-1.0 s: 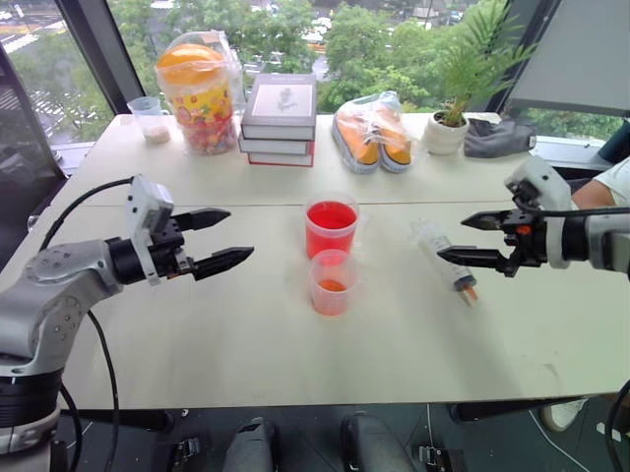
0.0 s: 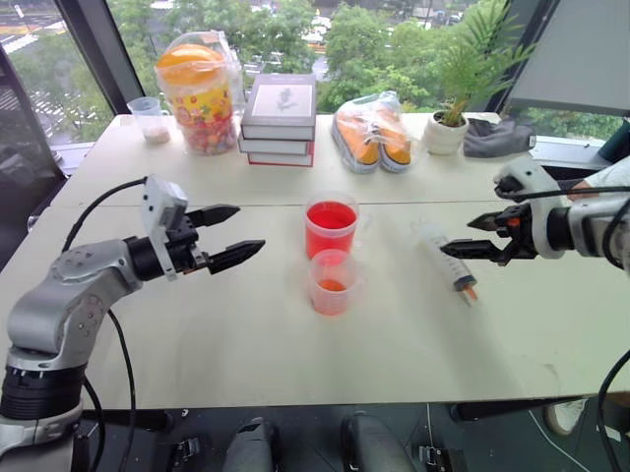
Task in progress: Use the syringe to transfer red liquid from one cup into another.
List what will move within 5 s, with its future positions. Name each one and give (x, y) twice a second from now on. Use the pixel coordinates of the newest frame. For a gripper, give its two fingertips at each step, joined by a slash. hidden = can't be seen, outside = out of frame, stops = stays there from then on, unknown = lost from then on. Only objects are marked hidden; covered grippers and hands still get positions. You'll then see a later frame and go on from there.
clear plastic syringe: (446, 259) (447, 259) (454, 257) (441, 194) (356, 123) (338, 170) (335, 178) (333, 186) (332, 186) (333, 178) (331, 172)
left gripper: (240, 208)/(266, 241) (248, 208)/(274, 243) (244, 218)/(272, 253) (239, 213)/(267, 249) (251, 186)/(275, 222) (285, 168)/(306, 207) (308, 155)/(323, 180) (331, 141)/(339, 152) (341, 130)/(345, 136) (338, 119)/(343, 126) (318, 109)/(332, 127)
right gripper: (467, 224)/(439, 248) (434, 236)/(421, 245) (439, 245)/(429, 254) (428, 188)/(418, 194) (348, 115)/(334, 119) (332, 160)/(319, 164) (329, 169)/(316, 174) (327, 177)/(314, 183) (326, 178)/(313, 183) (326, 174)/(314, 179) (324, 170)/(311, 176)

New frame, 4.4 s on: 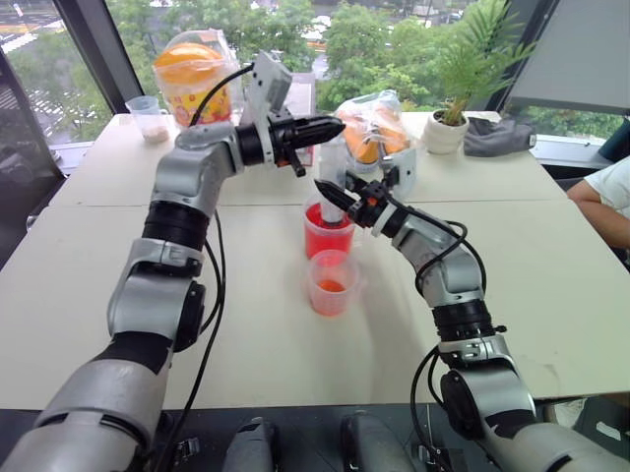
clear plastic syringe: (334, 179) (331, 173) (329, 167) (330, 164) (332, 189) (333, 208) (331, 212) (330, 215) (328, 223) (346, 200) (388, 138)
left gripper: (342, 121)/(345, 126) (322, 111)/(334, 127) (302, 100)/(323, 128) (289, 103)/(311, 135) (302, 111)/(320, 144) (318, 109)/(334, 146) (329, 130)/(339, 152) (340, 151)/(344, 158) (337, 163)/(341, 170) (322, 169)/(329, 179) (279, 180)/(297, 199)
right gripper: (327, 175)/(314, 180) (325, 171)/(312, 176) (323, 167)/(309, 173) (325, 167)/(312, 174) (325, 188)/(311, 199) (325, 206)/(311, 218) (323, 208)/(310, 221) (322, 210)/(308, 223) (321, 211)/(307, 225) (338, 185)/(324, 195) (380, 121)/(366, 126)

